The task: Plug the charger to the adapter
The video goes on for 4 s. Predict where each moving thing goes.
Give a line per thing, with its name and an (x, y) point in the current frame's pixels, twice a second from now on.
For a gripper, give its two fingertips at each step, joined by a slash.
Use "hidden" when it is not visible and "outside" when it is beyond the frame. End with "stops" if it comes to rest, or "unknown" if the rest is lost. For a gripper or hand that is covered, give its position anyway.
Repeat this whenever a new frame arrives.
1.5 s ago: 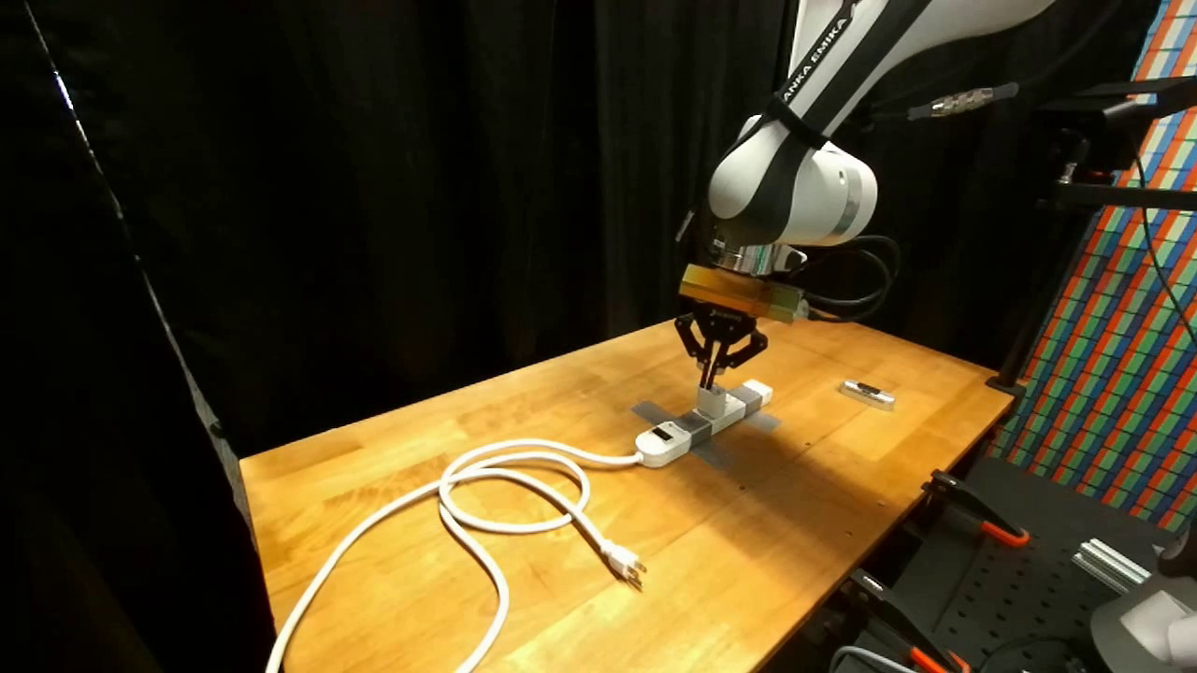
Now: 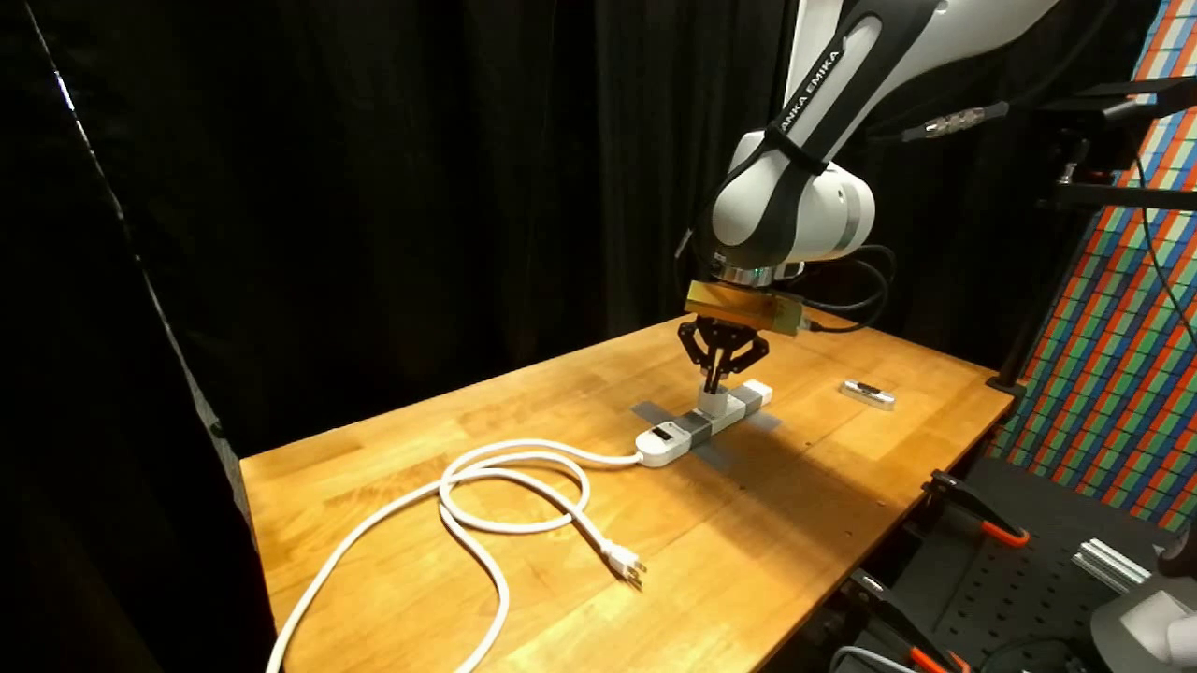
gripper: (712, 391)/(707, 390) (708, 387)/(704, 386) (698, 371)/(693, 369) (724, 373)/(720, 372) (724, 380)/(718, 380) (718, 384)/(713, 384) (723, 387)/(718, 386) (730, 393)/(724, 392) (766, 468)/(760, 468)

